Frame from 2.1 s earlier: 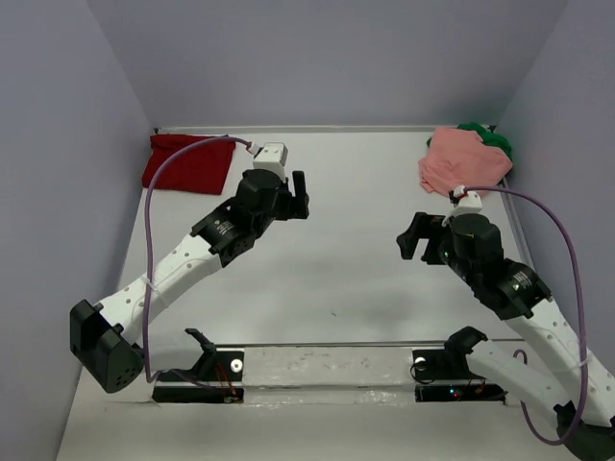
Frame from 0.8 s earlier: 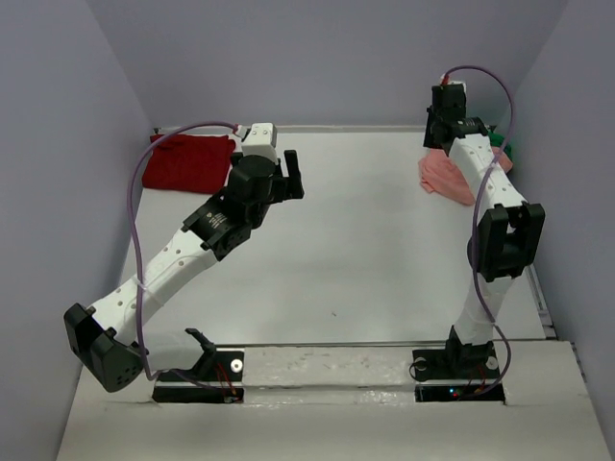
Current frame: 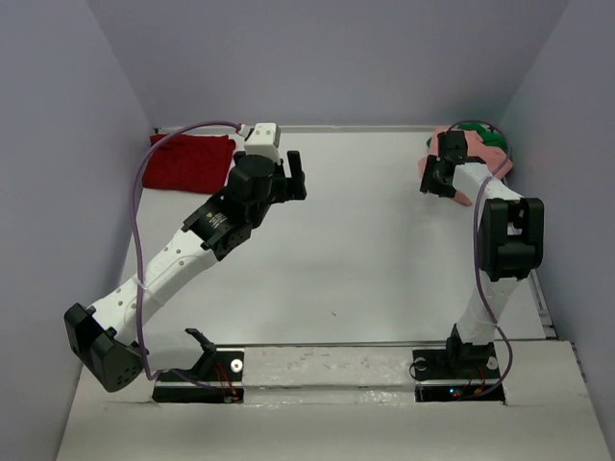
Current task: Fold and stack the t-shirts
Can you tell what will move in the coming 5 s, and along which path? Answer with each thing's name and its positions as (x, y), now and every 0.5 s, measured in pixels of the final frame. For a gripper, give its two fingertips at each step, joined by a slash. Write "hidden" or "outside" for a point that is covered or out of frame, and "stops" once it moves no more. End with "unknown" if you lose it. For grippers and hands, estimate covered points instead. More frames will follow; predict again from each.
pink t-shirt: (461, 163) (461, 163) (461, 163) (461, 162) (464, 146) (477, 121) (482, 119) (431, 112) (404, 103) (490, 117) (317, 193)
robot's left gripper: (271, 173)/(303, 174) (271, 173)/(303, 174) (274, 174)/(306, 176) (276, 176)/(308, 178) (281, 194)/(311, 195) (282, 202)/(311, 203) (239, 161)/(273, 155) (164, 163)/(202, 148) (177, 163)/(215, 150) (181, 163)/(219, 151) (187, 164)/(225, 152)
robot's right gripper: (428, 192)/(441, 194) (434, 181)/(447, 184) (433, 182)/(439, 183) (437, 182)/(437, 182) (466, 120)/(466, 120) (506, 39)/(506, 39) (524, 30)/(524, 30) (403, 19)/(403, 19) (499, 22)/(499, 22) (490, 15)/(490, 15) (345, 75)/(383, 53)

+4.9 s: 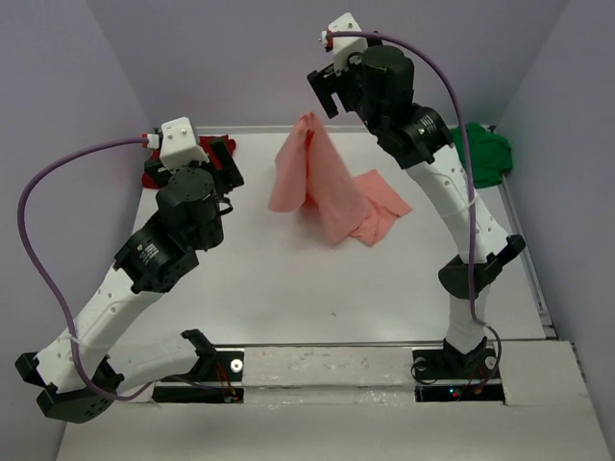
pink t-shirt: (332, 188) (267, 208) (267, 208) (267, 208) (267, 208) (267, 208) (270, 208) (291, 201) (342, 189) (328, 197) (325, 203)
robot's left gripper: (186, 163)/(223, 152) (199, 165)/(237, 155) (229, 177)/(264, 173) (227, 177)/(263, 173) (233, 182)/(268, 178) (232, 182)/(268, 178) (233, 181)/(268, 177) (236, 184)/(271, 181) (239, 187)/(274, 185) (255, 193)/(287, 192) (256, 191)/(286, 189)
robot's right gripper: (331, 81)/(366, 59) (404, 98)/(430, 93) (368, 203)/(386, 202) (385, 185)/(396, 186) (378, 181)/(390, 183) (375, 190)/(386, 192) (377, 192)/(377, 192) (396, 160)/(396, 160) (422, 87)/(422, 87) (415, 119)/(415, 119) (413, 175)/(413, 175)

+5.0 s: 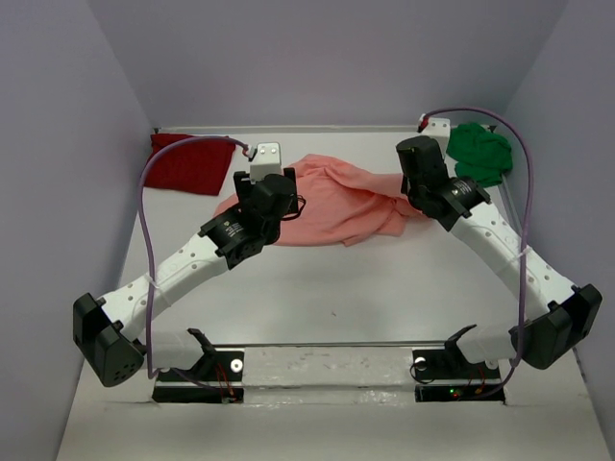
pink t-shirt: (325, 203) (336, 195) (349, 186) (361, 177) (372, 173) (392, 210) (399, 263) (386, 225) (375, 201) (380, 174) (322, 219)
robot's left gripper: (257, 191)/(286, 189) (252, 190)/(282, 187) (252, 177)/(282, 174) (245, 176)/(276, 172) (247, 178)/(277, 175) (244, 183)/(275, 180) (289, 187)/(317, 191) (305, 198)/(330, 202) (299, 201)/(323, 205) (292, 198)/(317, 200) (180, 190)/(205, 178)
robot's right gripper: (418, 175)/(418, 175) (412, 190)/(412, 190) (402, 206)/(402, 206) (425, 46)/(425, 46) (443, 23)/(443, 23) (443, 35)/(443, 35) (467, 5)/(467, 5) (464, 8)/(464, 8) (424, 68)/(424, 68) (436, 37)/(436, 37) (317, 64)/(317, 64)

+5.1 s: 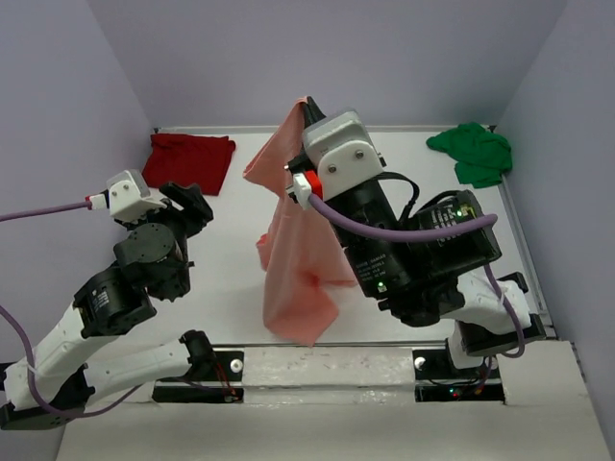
pink t-shirt: (303, 235) (337, 220) (372, 204) (386, 198) (387, 197) (387, 197) (387, 197) (387, 197) (385, 197) (373, 198) (354, 188)
robot's left gripper: (174, 196)/(200, 183) (211, 193)/(239, 184) (219, 191)/(250, 184) (322, 230)/(346, 236) (343, 209)/(359, 209) (375, 216)/(386, 214) (378, 218)/(388, 215) (372, 219)/(383, 215) (373, 214)/(384, 211) (371, 216)/(371, 216) (337, 145)/(337, 145)
robot's right gripper: (307, 88)/(307, 88) (408, 11)/(408, 11) (401, 67)/(401, 67) (401, 81)/(401, 81) (404, 81)/(404, 81) (408, 79)/(408, 79) (408, 80)/(408, 80) (408, 80)/(408, 80) (408, 80)/(408, 80) (408, 81)/(408, 81) (451, 76)/(451, 76)

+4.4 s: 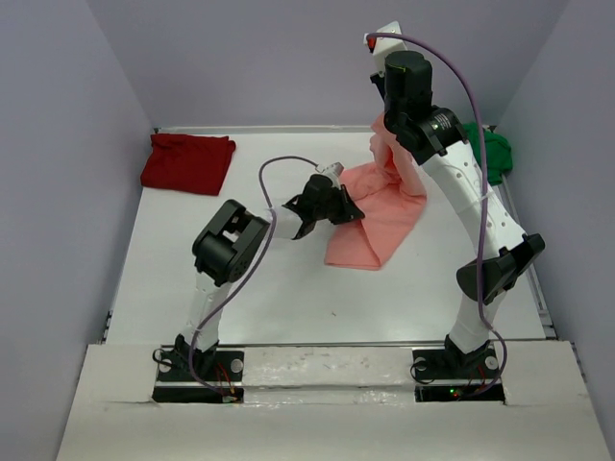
pink t-shirt: (377, 200) (357, 189) (340, 183) (363, 239) (332, 191) (338, 173) (339, 204) (342, 228) (352, 221) (362, 213) (371, 206)
robot's left gripper: (365, 214)/(365, 214) (300, 131)/(300, 131) (195, 177)/(195, 177) (264, 207)/(264, 207) (237, 159)/(237, 159) (212, 126)/(212, 126) (144, 158)/(144, 158) (221, 155)/(221, 155) (261, 179)/(261, 179) (245, 185)/(277, 185) (244, 195)/(276, 194)
robot's right gripper: (409, 81)/(409, 81) (478, 75)/(478, 75) (559, 54)/(559, 54) (452, 106)/(452, 106) (436, 76)/(436, 76) (456, 48)/(456, 48) (603, 29)/(603, 29) (469, 20)/(469, 20) (443, 78)/(443, 78) (411, 106)/(443, 95) (423, 142)/(431, 141)

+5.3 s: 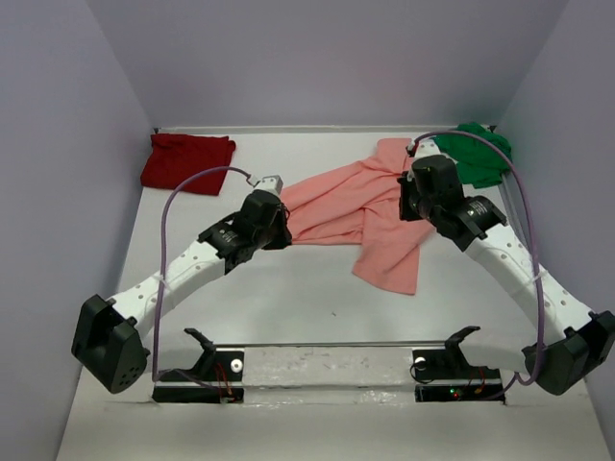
robot's left gripper: (291, 236)/(291, 236) (303, 252)/(303, 252) (305, 234)/(305, 234) (300, 223)/(300, 223) (286, 234)/(292, 232) (261, 237)/(267, 235) (250, 228)/(256, 225) (256, 223)/(256, 223) (253, 220)/(256, 218) (250, 221)/(259, 217) (252, 226)/(258, 224)
robot's right gripper: (402, 201)/(402, 201) (406, 208)/(406, 208) (407, 213)/(407, 213) (402, 217)/(402, 217) (394, 223)/(394, 223) (395, 226)/(395, 226) (395, 227)/(395, 227) (393, 229)/(393, 229) (388, 232)/(388, 232) stops

